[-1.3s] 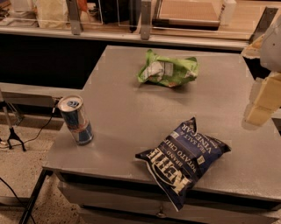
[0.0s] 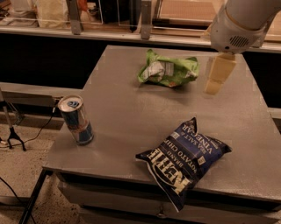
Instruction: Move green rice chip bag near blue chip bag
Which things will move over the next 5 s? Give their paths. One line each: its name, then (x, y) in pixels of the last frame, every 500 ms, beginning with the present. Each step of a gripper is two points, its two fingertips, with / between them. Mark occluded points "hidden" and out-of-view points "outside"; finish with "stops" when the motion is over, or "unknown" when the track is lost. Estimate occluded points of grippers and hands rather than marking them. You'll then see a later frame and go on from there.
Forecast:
green rice chip bag: (169, 70) (169, 70) (169, 70) (169, 70) (169, 70) (165, 69) (162, 69) (160, 66) (163, 65) (163, 69) (162, 80)
robot gripper with tan fingers: (210, 94)/(202, 37) (199, 89)/(194, 41) (187, 84)/(186, 45) (179, 84)/(180, 51) (176, 91)/(180, 60) (175, 84)/(176, 60) (173, 78)/(172, 59) (173, 73)/(170, 58) (178, 71)/(173, 56) (179, 74)/(173, 59) (181, 81)/(173, 64)

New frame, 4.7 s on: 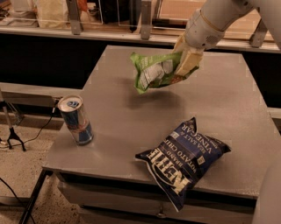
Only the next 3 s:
green rice chip bag: (163, 71) (161, 84) (157, 96) (155, 103) (160, 105) (172, 111) (172, 111)
robot gripper with tan fingers: (179, 75)/(173, 60) (180, 86)/(171, 68) (176, 97)/(167, 78) (174, 104)/(165, 84) (180, 106)/(170, 86) (200, 109)/(176, 74) (226, 116)/(180, 49)

